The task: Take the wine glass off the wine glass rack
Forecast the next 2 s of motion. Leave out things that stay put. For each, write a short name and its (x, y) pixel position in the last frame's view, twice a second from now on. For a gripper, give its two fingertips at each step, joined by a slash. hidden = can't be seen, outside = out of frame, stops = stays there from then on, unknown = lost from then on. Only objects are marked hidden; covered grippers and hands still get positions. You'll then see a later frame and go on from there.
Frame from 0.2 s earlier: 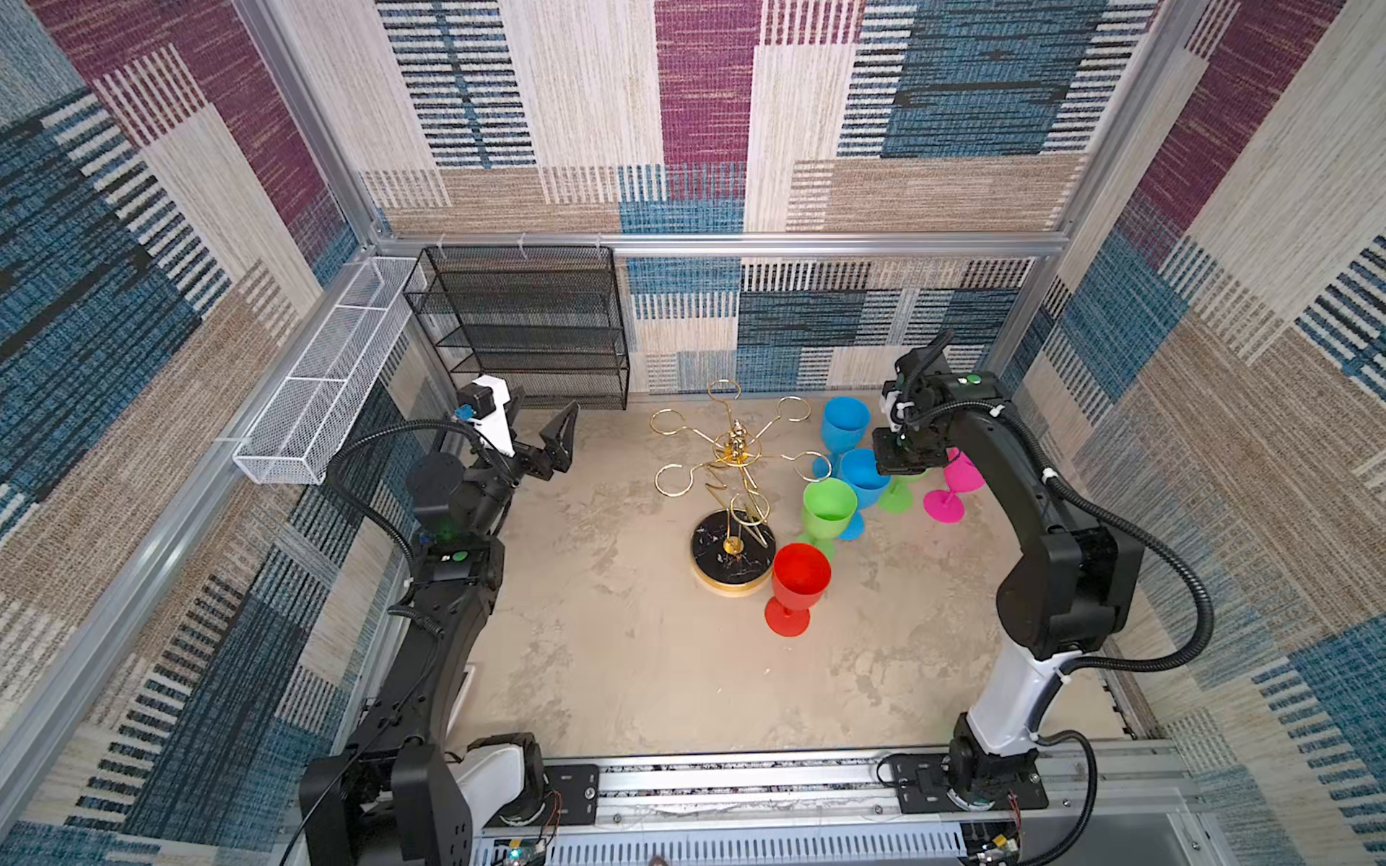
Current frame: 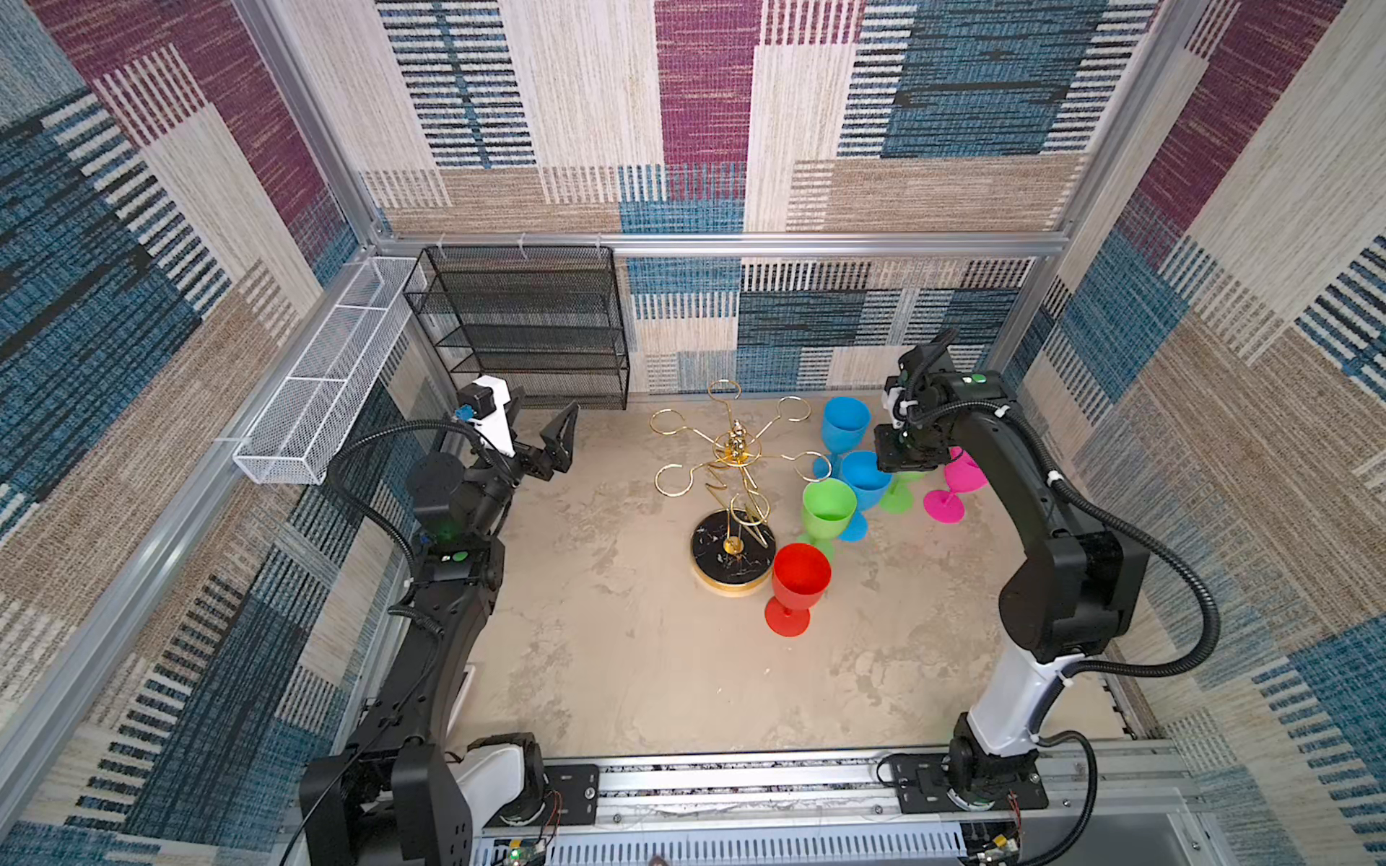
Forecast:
robot's left gripper: (523, 391)/(574, 405) (520, 396)/(572, 409) (516, 454)/(571, 457) (523, 517)/(577, 518) (531, 545)/(583, 545)
robot's right gripper: (878, 466)/(899, 465) (867, 469)/(922, 468) (879, 504)/(936, 497) (889, 521)/(947, 513) (887, 523)/(944, 511)

